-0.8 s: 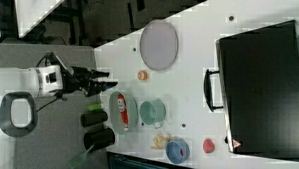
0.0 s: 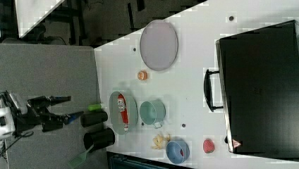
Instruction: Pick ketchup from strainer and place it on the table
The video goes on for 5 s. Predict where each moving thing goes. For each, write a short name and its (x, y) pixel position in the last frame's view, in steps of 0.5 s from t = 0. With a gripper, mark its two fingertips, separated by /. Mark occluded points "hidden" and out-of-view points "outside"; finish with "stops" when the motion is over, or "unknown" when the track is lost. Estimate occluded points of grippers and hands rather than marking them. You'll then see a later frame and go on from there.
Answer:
red ketchup bottle: (123, 111) (123, 111) (123, 111) (123, 111) (123, 111) (123, 111) (123, 112) (122, 115) (118, 108) (113, 101) (109, 94)
black robot gripper: (71, 99)/(84, 113) (74, 109)/(85, 116) (77, 119)/(86, 120) (87, 121)/(94, 119) (100, 117)/(107, 115) (113, 113)/(121, 111) (119, 112)/(127, 111) (120, 114)/(128, 113) (114, 108)/(123, 107) (109, 101)/(119, 100) (103, 93)/(114, 93)

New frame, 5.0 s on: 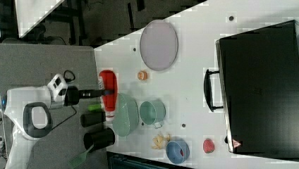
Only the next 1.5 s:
red ketchup bottle: (108, 93) (137, 94) (161, 95) (173, 98)
black robot gripper: (103, 93)/(114, 92) (131, 94)/(142, 93) (155, 96)/(166, 95) (167, 99)/(176, 98)

